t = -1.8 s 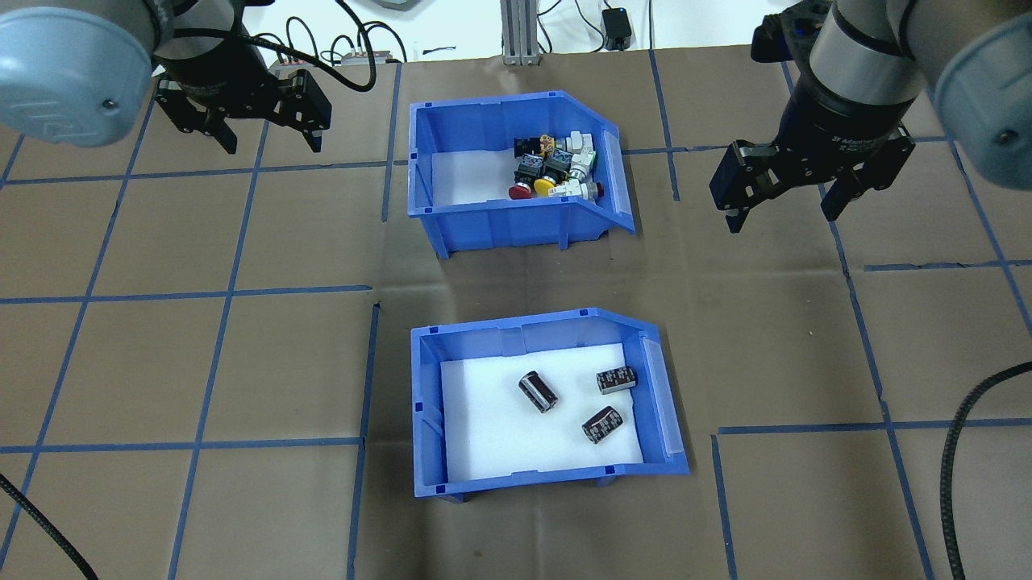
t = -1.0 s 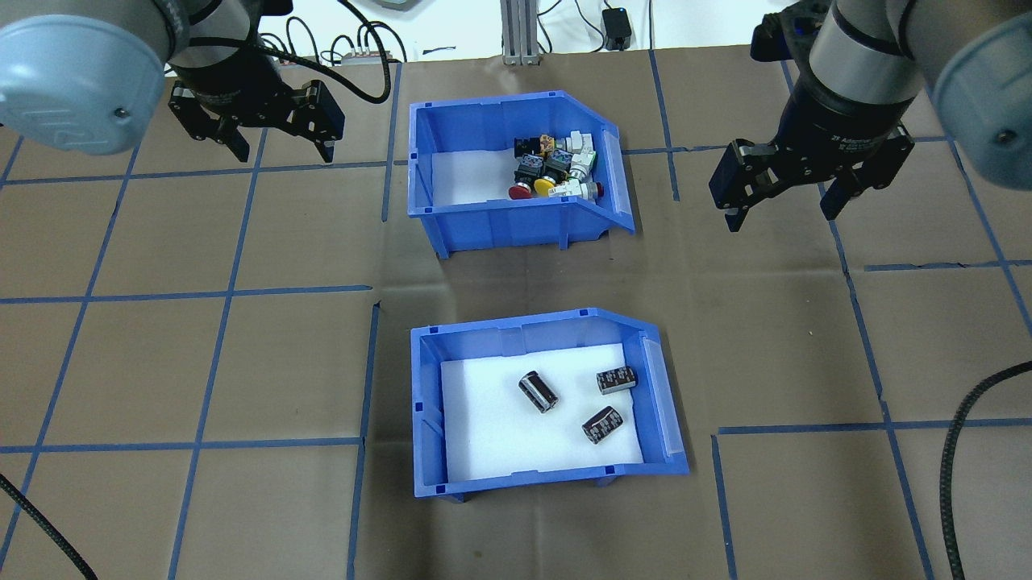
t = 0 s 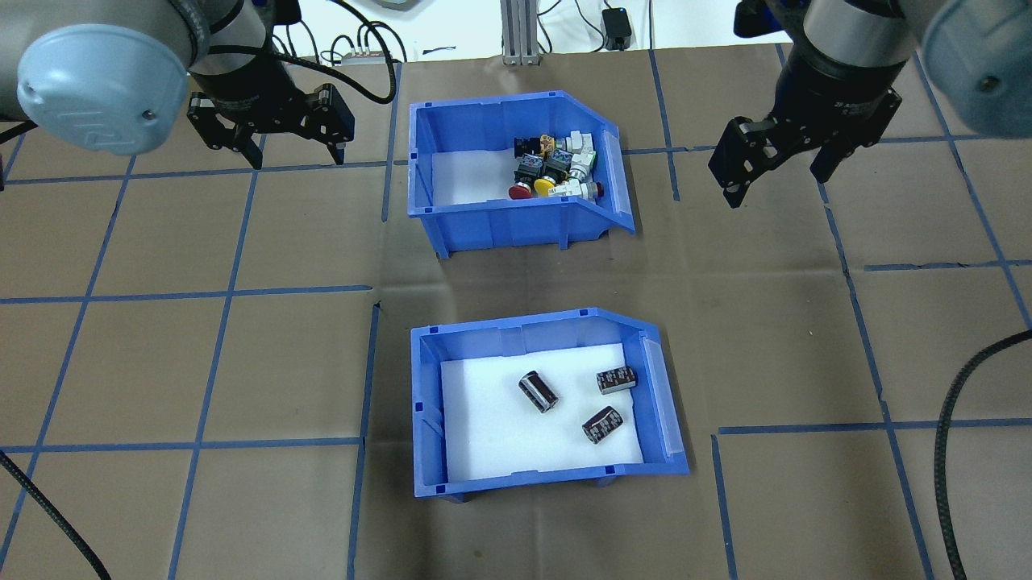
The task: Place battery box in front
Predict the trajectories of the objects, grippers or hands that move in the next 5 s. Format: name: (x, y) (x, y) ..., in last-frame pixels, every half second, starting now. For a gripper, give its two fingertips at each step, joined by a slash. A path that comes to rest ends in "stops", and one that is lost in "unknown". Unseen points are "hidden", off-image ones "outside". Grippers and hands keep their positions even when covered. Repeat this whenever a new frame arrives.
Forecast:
blue bin with black batteries: (545, 403) (545, 403) (545, 403) (545, 403) (545, 403) (545, 403) (545, 403) (545, 402) (545, 395) (535, 379) (459, 330)
blue bin with colored push buttons: (518, 172) (518, 172) (518, 172) (518, 172) (518, 172) (518, 172) (518, 172) (518, 172) (518, 172) (532, 145) (626, 85)
robot's left gripper: (264, 165)/(339, 160) (288, 239)/(361, 209) (377, 347)/(430, 292) (450, 439)/(480, 368) (488, 474)/(502, 399) (509, 498)/(517, 421) (515, 504)/(516, 428) (522, 490)/(523, 477) (532, 471)/(532, 471) (513, 455)/(513, 455) (425, 404)/(425, 404)
robot's right gripper: (732, 198)/(813, 175) (721, 144)/(777, 102) (653, 145)/(678, 88) (553, 202)/(558, 142) (500, 228)/(499, 169) (484, 239)/(484, 183) (498, 232)/(497, 179) (503, 237)/(503, 209) (502, 218)/(502, 218) (517, 183)/(517, 183) (610, 123)/(610, 123)

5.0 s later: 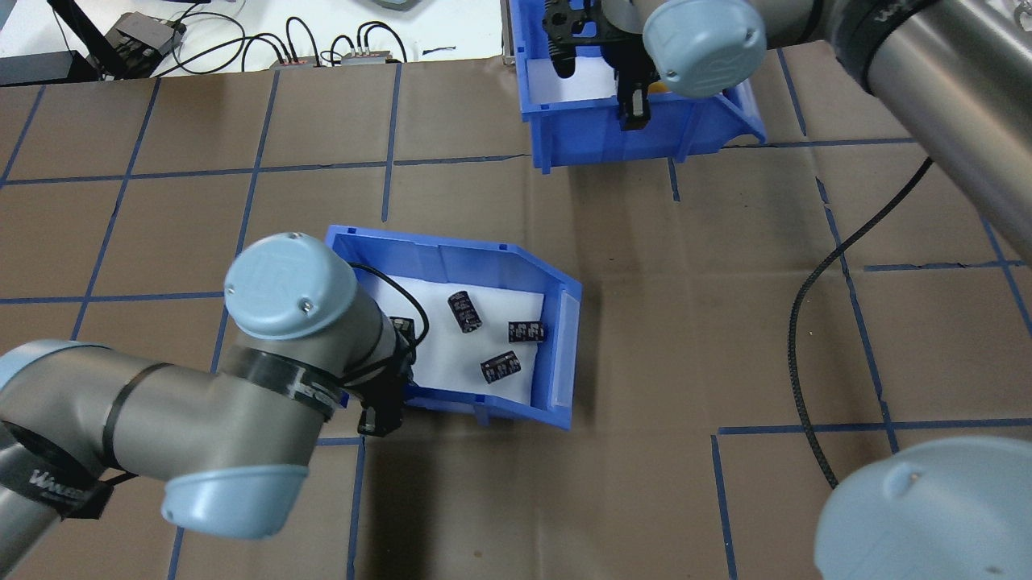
blue bin with black batteries: (451, 325) (411, 231) (434, 169) (509, 162) (522, 168) stops
blue bin with colored push buttons: (635, 79) (737, 86) (831, 130) (836, 192) (825, 245) (798, 296) (738, 336) (679, 365) (609, 363) (574, 374) (585, 387)
robot's left gripper: (414, 396)/(414, 396) (352, 290)/(352, 290) (406, 219)/(406, 219) (491, 208)/(491, 208) (512, 231)/(512, 178) (501, 237)/(503, 183) (384, 232)/(422, 181) (290, 188)/(365, 164) (261, 147)/(338, 153) (260, 152)/(336, 161) (261, 156)/(337, 165)
robot's right gripper: (620, 119)/(620, 119) (729, 105)/(729, 105) (839, 171)/(839, 171) (850, 236)/(850, 236) (843, 289)/(843, 289) (820, 360)/(820, 360) (746, 402)/(746, 402) (681, 437)/(681, 437) (603, 437)/(603, 437) (567, 447)/(567, 447) (574, 462)/(574, 461)

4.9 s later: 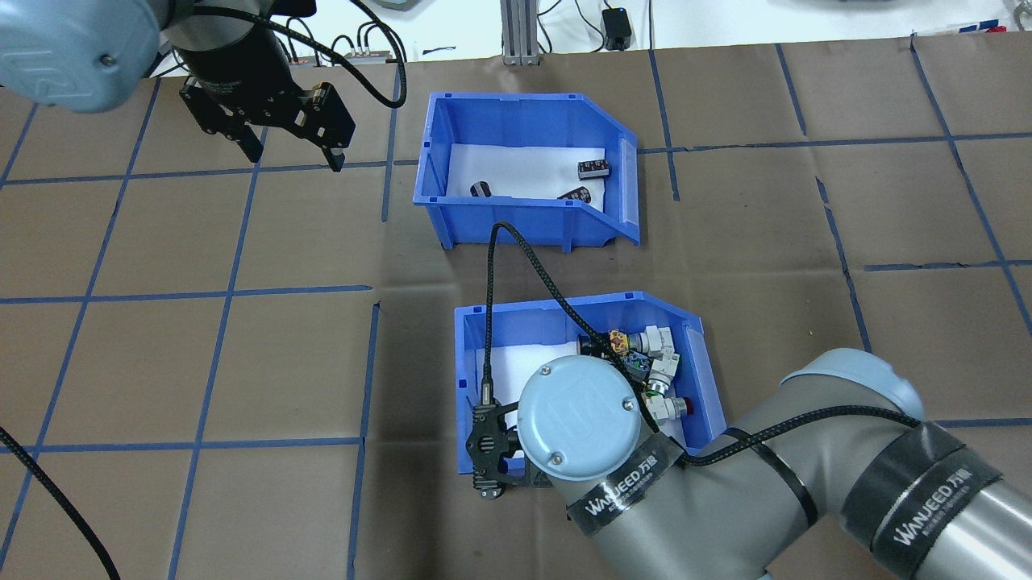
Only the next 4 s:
robot's right gripper: (573, 461)/(573, 461) (572, 502)/(573, 423) (570, 479)/(572, 398) (613, 412)/(627, 329) (718, 321)/(770, 255) (729, 276)/(815, 259) (713, 235)/(800, 239) (731, 217)/(821, 221) (732, 212)/(822, 217)

